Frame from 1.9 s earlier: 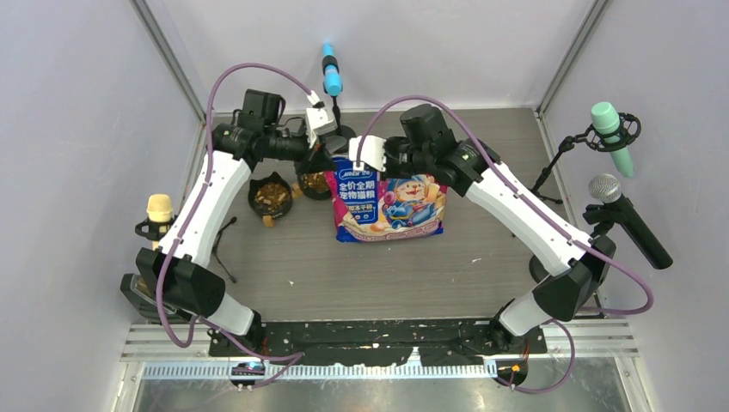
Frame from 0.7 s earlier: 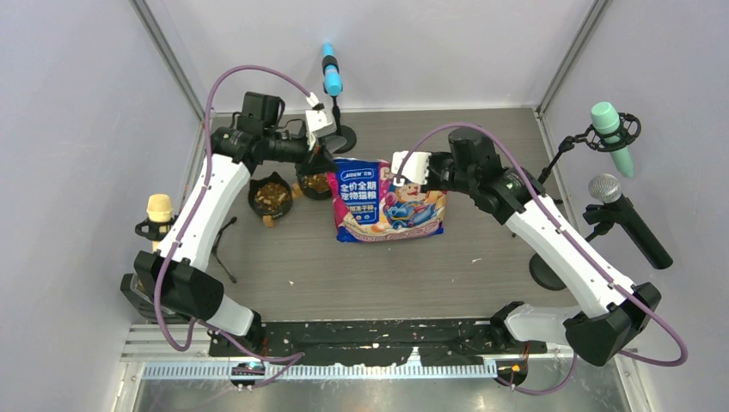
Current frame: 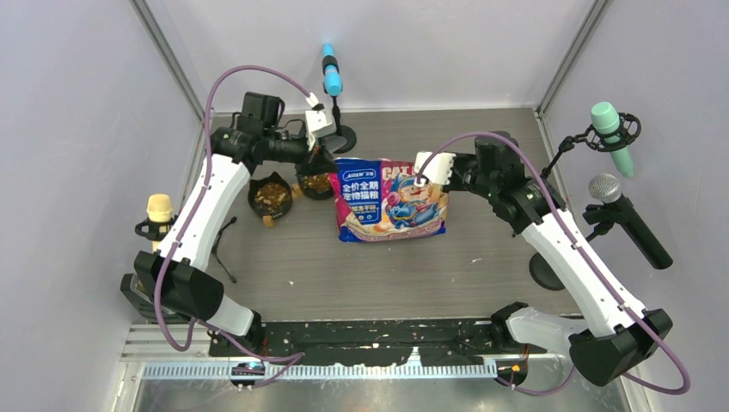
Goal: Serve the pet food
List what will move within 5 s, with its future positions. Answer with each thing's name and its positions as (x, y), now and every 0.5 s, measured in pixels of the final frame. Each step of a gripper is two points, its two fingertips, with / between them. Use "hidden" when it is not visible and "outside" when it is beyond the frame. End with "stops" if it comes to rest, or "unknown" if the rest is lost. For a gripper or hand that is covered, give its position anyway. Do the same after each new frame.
robot's left gripper: (338, 168)/(338, 168) (326, 166)/(327, 167) (321, 157)/(326, 172) (324, 162)/(326, 168) (326, 166)/(326, 166) (324, 165)/(324, 165) (325, 161)/(325, 161) (325, 161)/(325, 161) (325, 161)/(325, 161) (324, 161)/(324, 161) (306, 161)/(306, 161)
robot's right gripper: (455, 161)/(456, 160) (511, 163)/(511, 163) (444, 150)/(461, 126) (350, 167)/(358, 138) (333, 173)/(334, 155) (330, 162)/(331, 161) (335, 158)/(335, 158) (352, 158)/(352, 157) (367, 158)/(367, 157) (390, 159)/(390, 158) (436, 154)/(436, 154)

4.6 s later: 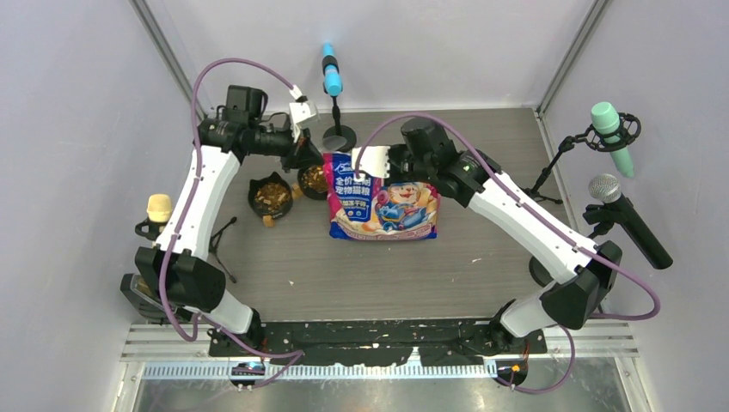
robot's left gripper: (323, 160)/(323, 160) (306, 159)/(308, 162) (309, 138)/(316, 156) (329, 142)/(337, 160) (338, 153)/(340, 162) (341, 162)/(341, 162) stops
robot's right gripper: (394, 159)/(394, 158) (429, 156)/(429, 156) (402, 148)/(411, 126) (373, 165)/(382, 131) (369, 168)/(372, 156) (375, 169)/(376, 162) (389, 168)/(389, 167) (407, 170)/(407, 170) (427, 168)/(427, 168) (437, 165)/(437, 164) (435, 172)/(435, 172)

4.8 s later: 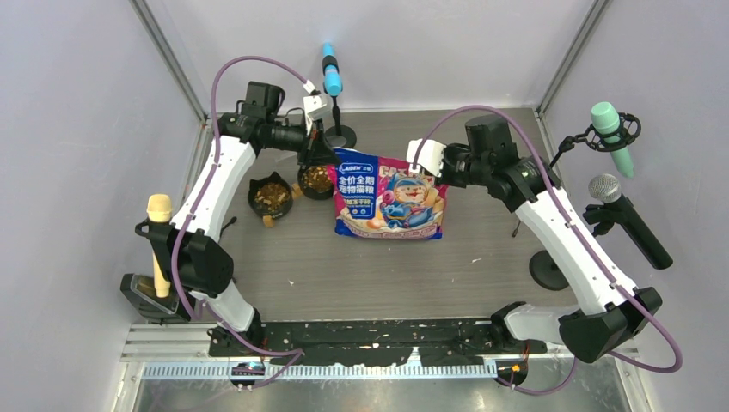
robot's left gripper: (340, 160)/(340, 160) (340, 158)/(340, 158) (334, 145)/(337, 153) (333, 145)/(337, 154) (336, 153)/(336, 153) (335, 151)/(338, 158) (339, 158)/(339, 158) (339, 157)/(339, 157) (338, 157)/(338, 157) (332, 148)/(336, 161) (293, 148)/(315, 169)
robot's right gripper: (437, 167)/(437, 166) (430, 177)/(430, 177) (428, 186)/(432, 163) (390, 178)/(392, 159) (385, 175)/(386, 174) (372, 176)/(375, 157) (367, 166)/(368, 163) (381, 171)/(381, 168) (407, 178)/(407, 177) (437, 189)/(441, 167) (454, 179)/(478, 143)

